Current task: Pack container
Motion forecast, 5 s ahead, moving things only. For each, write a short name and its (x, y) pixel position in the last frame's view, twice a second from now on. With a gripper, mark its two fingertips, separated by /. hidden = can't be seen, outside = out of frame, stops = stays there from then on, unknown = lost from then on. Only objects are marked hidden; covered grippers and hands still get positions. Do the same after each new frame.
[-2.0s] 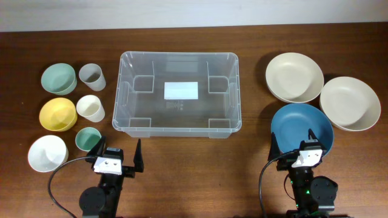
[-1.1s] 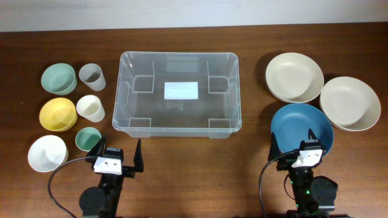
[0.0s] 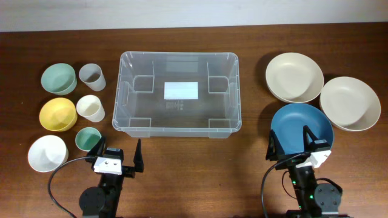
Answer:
large blue bowl: (302, 132) (302, 132) (302, 132) (302, 132) (302, 132) (301, 128) (301, 119) (261, 83) (194, 78) (169, 91) (164, 98)
robot's right gripper: (272, 130)/(301, 127) (286, 125)/(317, 132) (314, 143)/(332, 172) (315, 145)/(330, 173) (303, 142)/(318, 166) (306, 152)/(306, 153) (313, 148)/(313, 148) (303, 97)/(303, 97) (213, 88)/(213, 88) (192, 102)/(192, 102) (190, 109)/(190, 109)

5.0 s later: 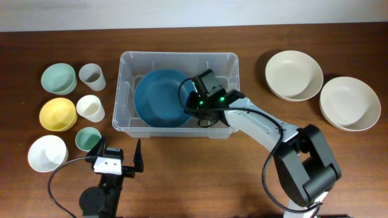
large blue bowl: (164, 98) (163, 100) (161, 103) stops
large cream bowl: (350, 104) (350, 104) (350, 104) (350, 104) (350, 104) (350, 104) (350, 104) (350, 104) (350, 104) (362, 110) (319, 81)
robot's right gripper: (190, 109)/(190, 109) (187, 111)/(188, 111) (182, 113)/(188, 116) (183, 104)/(194, 107) (320, 42)/(352, 66) (349, 112)/(368, 138) (345, 123)/(359, 149) (344, 117)/(357, 142) (345, 123)/(352, 137) (365, 139)/(365, 139) (385, 94)/(385, 94)

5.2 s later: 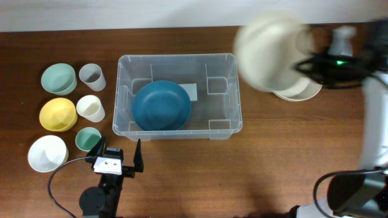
large cream bowl: (275, 53) (165, 84) (162, 95) (159, 102) (159, 105) (161, 105) stops
robot's right gripper: (301, 68)/(301, 68) (195, 85)/(195, 85) (191, 98)/(191, 98) (186, 103)/(187, 103) (184, 105)/(186, 105) (180, 104)/(190, 106) (187, 96)/(195, 96) (190, 84)/(190, 84) (185, 97)/(185, 97) (186, 102)/(186, 102) (190, 99)/(190, 99)

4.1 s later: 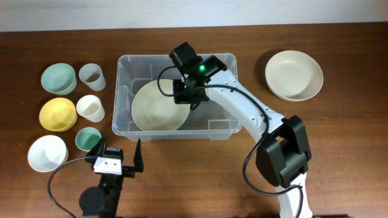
robot's right gripper: (184, 99)/(184, 99) (187, 102)/(187, 102) (189, 98)/(189, 98) (188, 94)/(188, 94) (193, 94)/(193, 94) (194, 97)/(194, 97) (195, 99)/(195, 99) (196, 98)/(197, 98) (244, 39)/(281, 46) (328, 65)/(358, 84) (304, 86)/(326, 104)

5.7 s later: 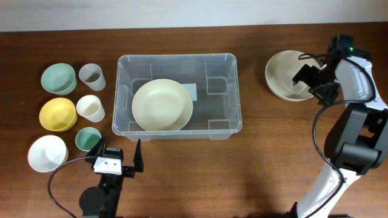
large cream bowl: (294, 76) (294, 76) (281, 74) (252, 53) (196, 58) (159, 100) (158, 103) stops
robot's right gripper: (294, 84)/(316, 101) (292, 94)/(309, 107) (299, 96)/(299, 96) (306, 47)/(306, 47) (204, 70)/(204, 70) (186, 92)/(186, 92) (183, 91)/(184, 91) (183, 91)/(189, 91) (191, 89)/(193, 89) (188, 93)/(188, 93) (188, 98)/(188, 98)

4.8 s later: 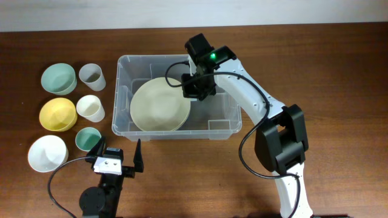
robot's left gripper: (104, 136)/(137, 140) (104, 136)/(137, 140) (104, 136)/(137, 140) (104, 136)/(137, 140) (104, 136)/(137, 140) (104, 136)/(137, 140) (104, 136)/(137, 140) (96, 129)/(133, 133) (81, 97)/(124, 106) (26, 87)/(74, 80) (1, 132)/(33, 101)
robot's right gripper: (188, 96)/(188, 96) (191, 92)/(191, 92) (239, 35)/(274, 38) (303, 55)/(334, 68) (304, 61)/(335, 75) (303, 54)/(333, 67) stops

